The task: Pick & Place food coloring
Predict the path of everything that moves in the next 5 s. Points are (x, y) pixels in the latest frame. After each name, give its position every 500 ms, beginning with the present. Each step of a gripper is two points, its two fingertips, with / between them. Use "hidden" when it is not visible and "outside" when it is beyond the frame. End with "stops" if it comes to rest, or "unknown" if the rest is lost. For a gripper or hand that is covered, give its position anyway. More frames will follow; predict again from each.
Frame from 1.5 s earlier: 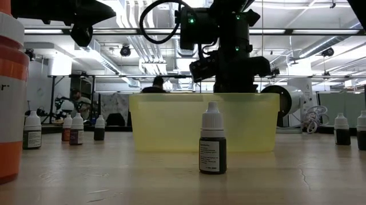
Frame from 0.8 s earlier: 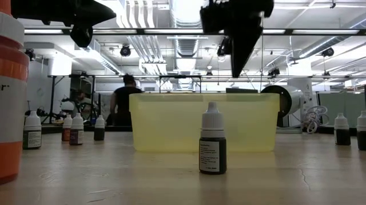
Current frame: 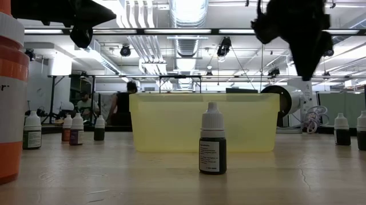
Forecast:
small dark food coloring bottle: (342, 130) (342, 130) (342, 130) (342, 130) (342, 130) (342, 130) (343, 130) (341, 125) (320, 99) (283, 70) (266, 78)
robot's right gripper: (302, 76)/(306, 80) (337, 85)/(347, 88) (343, 92)/(357, 94) (338, 106)/(358, 108) (327, 123)/(349, 125) (333, 127)/(353, 128) (337, 129)/(349, 131) (340, 131)/(345, 131) (317, 96)/(320, 97) (274, 67)/(275, 69) (241, 74)/(241, 76)

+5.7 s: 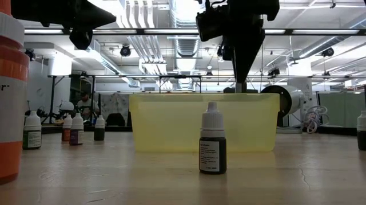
robot's right gripper: (241, 82)/(240, 84) (243, 90)/(241, 91) (236, 106)/(234, 106) (241, 118)/(240, 118) (242, 123)/(240, 123) (241, 126)/(239, 126) (242, 126)/(239, 126) (240, 121)/(237, 120) (235, 100)/(232, 101) (246, 76)/(244, 79) (284, 82)/(279, 84)

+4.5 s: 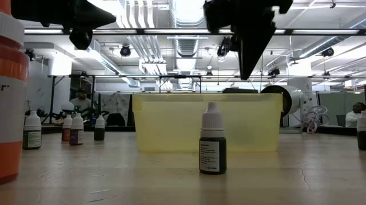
robot's right gripper: (246, 76)/(244, 79) (284, 82)/(279, 84) (353, 80)/(332, 85) outside/(344, 95) outside/(354, 116) outside/(350, 123) outside/(360, 110) outside/(355, 98) (361, 85)/(360, 95) (358, 97)/outside (362, 116)/outside

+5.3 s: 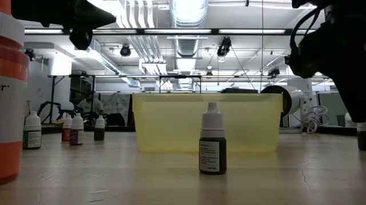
small dark food coloring bottle: (364, 132) (364, 132) (364, 132) (364, 132) (365, 132) (363, 121) (313, 68) (269, 62) (243, 68) (235, 73) (225, 85)
robot's right gripper: (362, 124)/outside (362, 132)/outside (364, 134)/outside (362, 131)/outside (365, 134)/outside (365, 126)/outside (311, 68)/(311, 71) (269, 57)/(268, 60) (244, 69)/(240, 70) (238, 70)/(232, 70) (229, 88)/(223, 87)

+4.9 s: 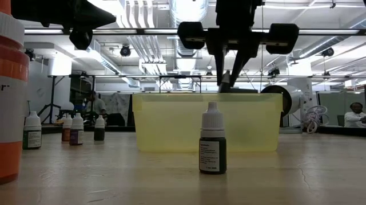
robot's right gripper: (229, 85)/(223, 84) (227, 101)/(220, 100) (228, 114)/(222, 113) (229, 118)/(222, 118) (228, 124)/(222, 123) (227, 125)/(221, 124) (230, 125)/(224, 124) (229, 125)/(223, 124) (229, 125)/(223, 124) (232, 128)/(226, 127) (234, 128)/(223, 127)

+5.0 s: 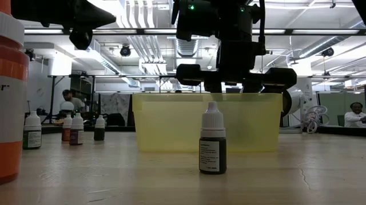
robot's right gripper: (234, 128)/(223, 127) (231, 125)/(218, 123) (228, 121)/(215, 119) (231, 122)/(221, 121) (233, 123)/(221, 121) (232, 114)/(219, 113) (225, 78)/(213, 76) (226, 30)/(217, 32) outside (330, 18)/(309, 31) outside/(365, 53)

